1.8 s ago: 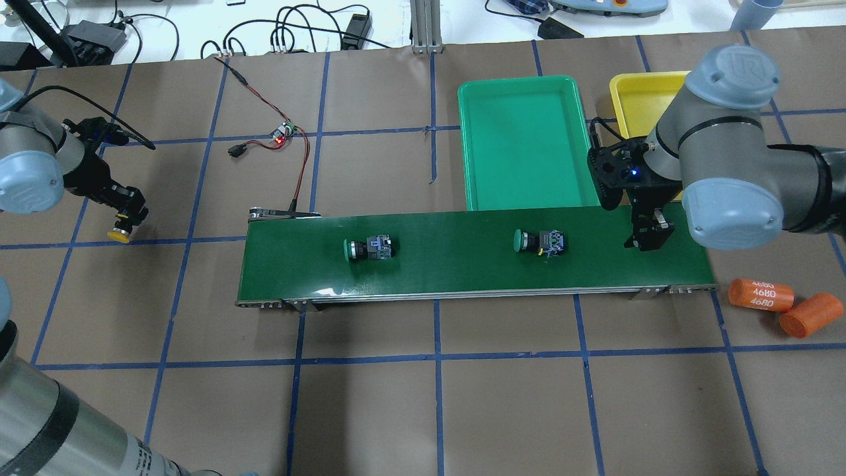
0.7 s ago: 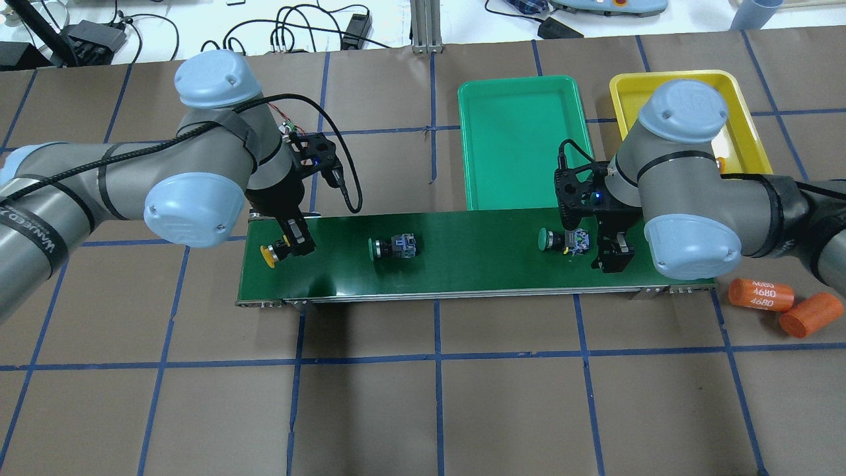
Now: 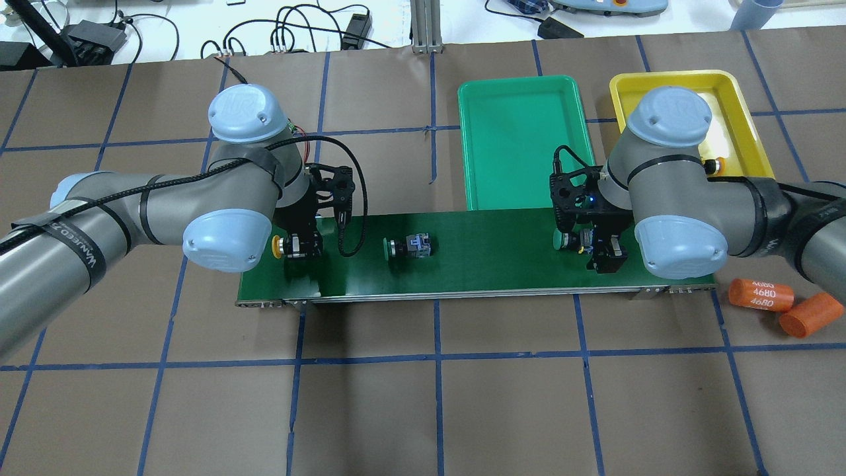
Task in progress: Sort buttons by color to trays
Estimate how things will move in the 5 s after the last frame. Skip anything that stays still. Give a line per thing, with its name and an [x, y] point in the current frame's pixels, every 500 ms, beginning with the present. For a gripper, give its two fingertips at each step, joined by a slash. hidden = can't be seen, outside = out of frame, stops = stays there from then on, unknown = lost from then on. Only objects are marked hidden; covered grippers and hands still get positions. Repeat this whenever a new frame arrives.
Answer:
green push button: [579, 241] [587, 232] [581, 181] [569, 167] [560, 178] stops
green push button: [407, 246] [418, 246] [430, 246] [442, 246] [453, 245] [465, 245] [477, 244] [489, 244] [501, 243] [512, 243] [523, 243]
yellow push button: [296, 246] [307, 248] [319, 249] [330, 249] [341, 249] [353, 248] [364, 247] [376, 247] [388, 246] [400, 246] [411, 246]
robot's left gripper: [314, 240]/[314, 256] [317, 230]/[315, 263] [282, 174]/[284, 220] [232, 143]/[258, 182] [217, 171]/[270, 190] [227, 186]/[292, 193] [207, 191]/[277, 196] [178, 168]/[248, 166] stops
robot's right gripper: [592, 267]/[582, 223] [593, 247]/[589, 227] [590, 180]/[586, 161] [572, 176]/[568, 156] [580, 182]/[571, 142] [608, 206]/[594, 162] [615, 248]/[602, 202] [614, 263]/[601, 216] [611, 266]/[599, 219] [607, 266]/[595, 220] [591, 265]/[581, 218]

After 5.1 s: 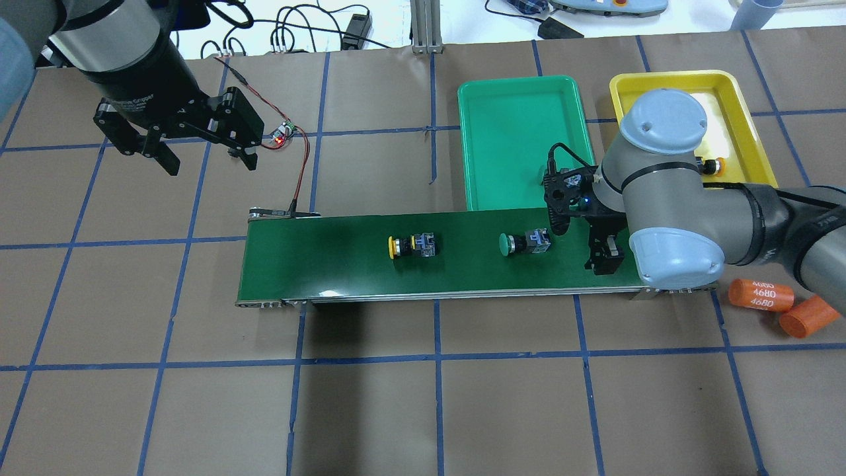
green push button: [525, 243] [537, 242] [549, 242] [559, 242] [566, 217] [564, 184] [553, 192] [546, 197] stops
yellow push button: [412, 246] [424, 245] [436, 245] [448, 245] [460, 244] [471, 243] [482, 243] [494, 243] [505, 242] [517, 242] [528, 242]
robot's right gripper: [589, 265]/[580, 218] [580, 266]/[572, 219] [576, 268]/[568, 222] [574, 262]/[568, 232] [574, 232]/[571, 215] [565, 175]/[563, 159] [555, 177]/[553, 158] [574, 192]/[567, 149] [588, 252]/[576, 206] [584, 270]/[573, 223] [583, 270]/[573, 222]

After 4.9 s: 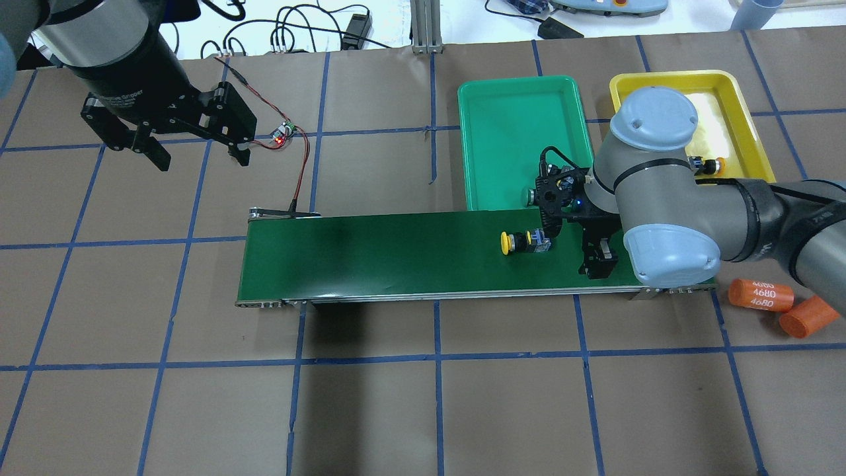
yellow push button: [526, 242] [537, 242] [548, 241] [558, 245] [585, 199] [641, 145] [663, 143] [658, 159] stops
robot's right gripper: [583, 270]/[573, 223] [578, 269]/[570, 222] [574, 268]/[567, 226] [573, 255]/[570, 238] [600, 208]/[598, 191] [655, 159]/[656, 144] [678, 155]/[679, 140] [688, 151]/[698, 112] [655, 140]/[692, 104] [598, 149]/[663, 131] [594, 136]/[669, 134]

